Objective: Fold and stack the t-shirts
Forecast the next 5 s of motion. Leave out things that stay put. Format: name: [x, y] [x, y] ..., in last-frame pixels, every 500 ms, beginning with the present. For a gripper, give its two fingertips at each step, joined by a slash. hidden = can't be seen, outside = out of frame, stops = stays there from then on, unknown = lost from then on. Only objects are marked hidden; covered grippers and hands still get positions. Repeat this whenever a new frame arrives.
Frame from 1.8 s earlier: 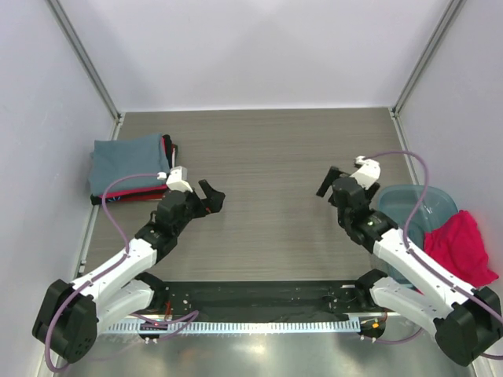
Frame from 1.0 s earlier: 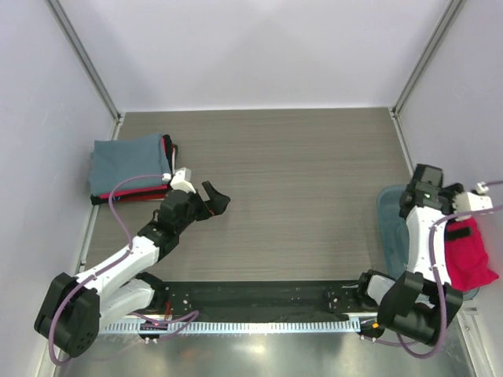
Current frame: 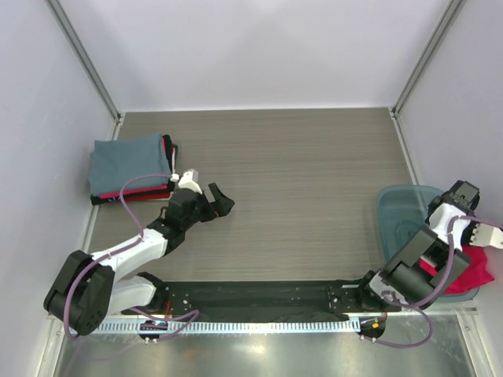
red t-shirt: [457, 260] [421, 169] [289, 166] [248, 190] [244, 200] [244, 200] [244, 200] [243, 201] [243, 201] [258, 195] [271, 200]
robot's left gripper: [212, 207]/[233, 201] [212, 206]/[233, 201] [205, 201]/[226, 196] [196, 201]/[219, 195] [195, 200]/[218, 194] [200, 201]/[224, 196] [201, 195]/[225, 193] [202, 197]/[226, 194] [203, 198]/[226, 195] [199, 197]/[223, 194] [205, 201]/[228, 198]
robot's right gripper: [457, 245]/[457, 245] [443, 171]/[443, 172] [290, 125]/[298, 127] [265, 176]/[283, 177] [236, 243]/[240, 226] [242, 227]/[258, 210] [257, 219]/[269, 212] [262, 229]/[268, 226] [256, 224]/[256, 224] [298, 137]/[308, 139] [280, 197]/[291, 195]

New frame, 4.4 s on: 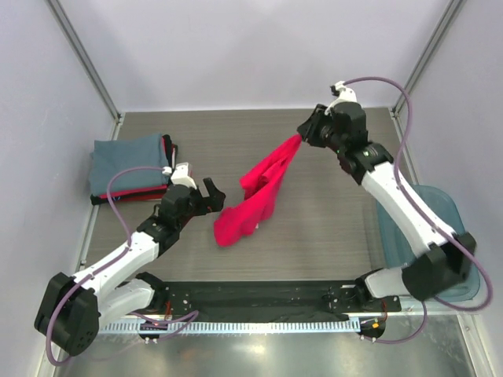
red t-shirt: [256, 194] [271, 200] [271, 200] [271, 200] [272, 200] [272, 200] [272, 200] [267, 189] [262, 175] [263, 179] [267, 189]
robot's left gripper: [200, 197]/[224, 194] [203, 200]/[227, 197] [211, 200]/[234, 199] [215, 195]/[237, 197] [228, 209]/[248, 212] [231, 232]/[249, 236] [240, 241]/[250, 242] [237, 196]/[237, 196] [191, 145]/[191, 145] [171, 145]/[171, 145] [187, 162]/[187, 162]
robot's right gripper: [296, 130]/[302, 131] [284, 196]/[296, 195] [273, 181]/[287, 178] [291, 181]/[293, 181] [312, 178]/[312, 178] [311, 177]/[311, 177] [310, 177]/[310, 177] [321, 173]/[321, 173] [355, 159]/[355, 159] [372, 164]/[372, 164] [360, 169]/[360, 169]

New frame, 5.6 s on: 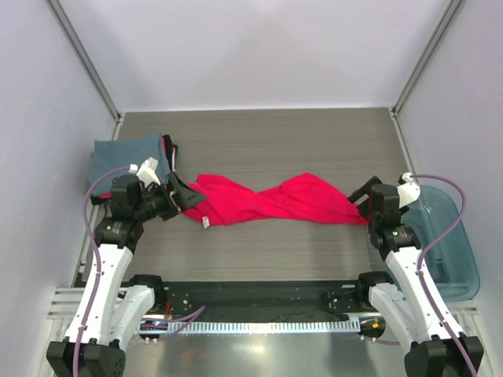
red t-shirt: [270, 201] [270, 201] [270, 201] [270, 201] [271, 201] [272, 201] [273, 201] [289, 164] [293, 158] [291, 174] [290, 183]
robot's left gripper: [187, 205]/[205, 196] [191, 202]/[209, 191] [191, 205]/[208, 193] [191, 202]/[207, 190] [189, 202]/[205, 190] [188, 202]/[203, 191] [193, 194]/[196, 191] [188, 157]/[188, 157] [170, 153]/[170, 153] [191, 194]/[192, 194] [228, 220]/[228, 220]
robot's right gripper: [355, 193]/[374, 210] [314, 195]/[332, 200] [286, 194]/[305, 190] [297, 200]/[315, 195] [309, 196]/[317, 194] [317, 187]/[317, 187] [321, 181]/[321, 181] [358, 143]/[358, 143] [392, 137]/[392, 137] [359, 131]/[367, 140] [331, 157]/[347, 166]

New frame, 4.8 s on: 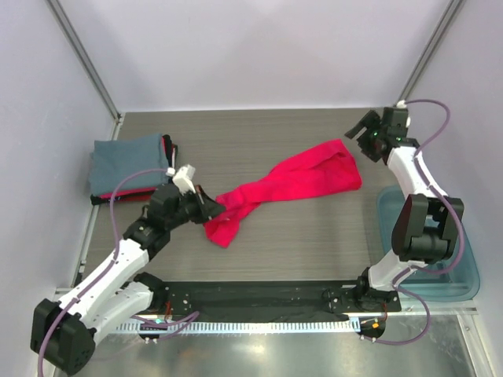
red t-shirt: [289, 183] [291, 184] [291, 184] [291, 185] [292, 188] [293, 192] [297, 195] [297, 195] [293, 192] [260, 172] [206, 169]
robot's left gripper: [223, 206]/[223, 206] [236, 228]/[236, 228] [234, 228]/[234, 228] [236, 231]/[236, 231] [241, 251]/[250, 257] [211, 226]/[237, 227] [216, 231]/[234, 231] [230, 231]/[243, 229] [237, 221]/[237, 221] [206, 141]/[206, 141] [131, 118]/[131, 118]
robot's right gripper: [346, 135]/[361, 150] [328, 177]/[341, 181] [329, 185]/[339, 187] [340, 180]/[340, 180] [359, 178]/[359, 178] [380, 185]/[380, 185] [385, 187]/[385, 187] [384, 187]/[384, 187] [383, 185]/[383, 185] [390, 131]/[390, 131] [417, 104]/[417, 104]

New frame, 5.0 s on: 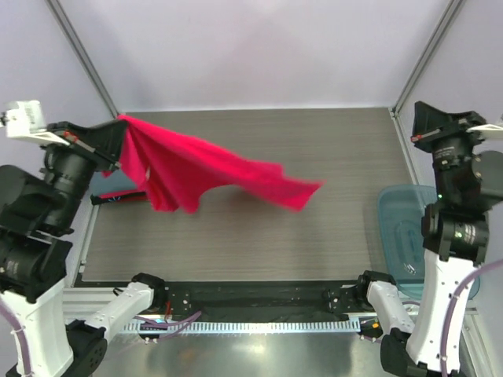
red t-shirt: [203, 169] [183, 192] [214, 190] [258, 183] [248, 202] [244, 206] [244, 206] [244, 206] [267, 185] [277, 155] [272, 154]
robot's left gripper: [127, 116]/[127, 116] [152, 141]/[152, 141] [219, 95]/[219, 95] [222, 139]/[223, 139] [183, 175]/[183, 175] [180, 181]/[180, 181] [178, 181]/[178, 181] [179, 182]/[179, 182] [182, 182]/[182, 182] [173, 139]/[173, 139] [123, 123]/[123, 123]
robot's right gripper: [421, 101]/[421, 101] [375, 132]/[379, 133] [334, 158]/[346, 163] [297, 190]/[312, 191] [298, 202]/[315, 204] [319, 201]/[333, 205] [321, 206]/[333, 208] [320, 204]/[324, 205] [333, 176]/[333, 176] [383, 93]/[383, 93] [447, 108]/[447, 108]

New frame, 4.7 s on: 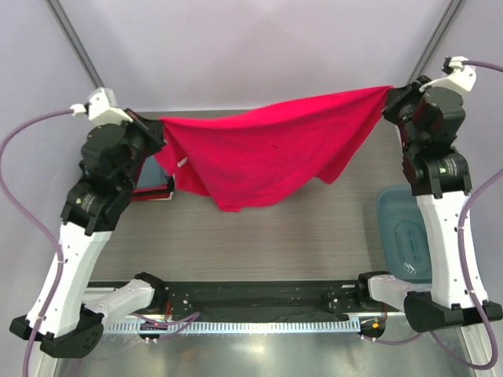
red t-shirt: [268, 148] [273, 158] [276, 196] [273, 195] [270, 188] [270, 188] [270, 188] [270, 188] [270, 188] [271, 181] [271, 175]
robot's left gripper: [160, 120]/[160, 120] [107, 124]/[107, 124] [185, 113]/[185, 113] [216, 128]/[216, 128] [197, 118]/[216, 104] [178, 145]/[194, 129] [193, 154]/[210, 139] [200, 196]/[222, 182] [202, 194]/[224, 181] [196, 194]/[217, 182] [195, 178]/[214, 164]
robot's right gripper: [393, 91]/[393, 91] [464, 121]/[464, 121] [394, 105]/[394, 105] [354, 133]/[354, 133] [350, 108]/[370, 123] [359, 139]/[372, 155] [338, 157]/[359, 173] [339, 188]/[359, 200] [333, 186]/[353, 199] [333, 178]/[354, 190] [333, 159]/[353, 171]

